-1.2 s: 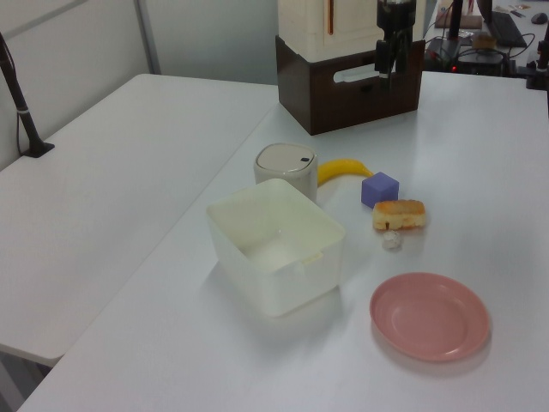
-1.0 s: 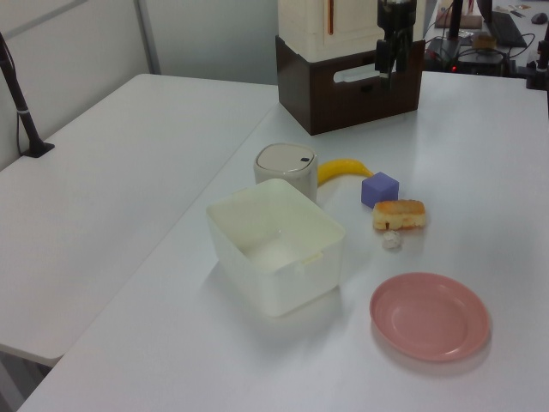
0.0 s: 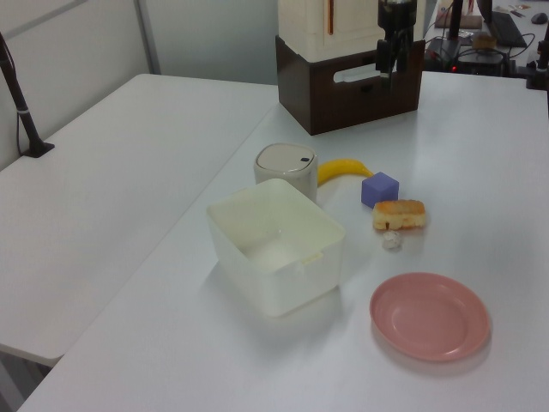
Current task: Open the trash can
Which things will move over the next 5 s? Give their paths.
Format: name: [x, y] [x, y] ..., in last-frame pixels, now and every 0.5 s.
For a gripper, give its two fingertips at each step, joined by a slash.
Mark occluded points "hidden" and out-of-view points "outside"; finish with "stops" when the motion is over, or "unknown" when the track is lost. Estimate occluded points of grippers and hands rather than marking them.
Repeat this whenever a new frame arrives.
gripper: [403, 72]/[388, 87] [403, 72]/[388, 88] [403, 75]/[390, 91] [405, 86]/[393, 103] [407, 112]/[400, 130] [402, 106]/[394, 123] [359, 103]/[355, 109] [321, 134]/[321, 134] [299, 151]/[299, 151] [290, 154]/[290, 154] [301, 138]/[299, 141]

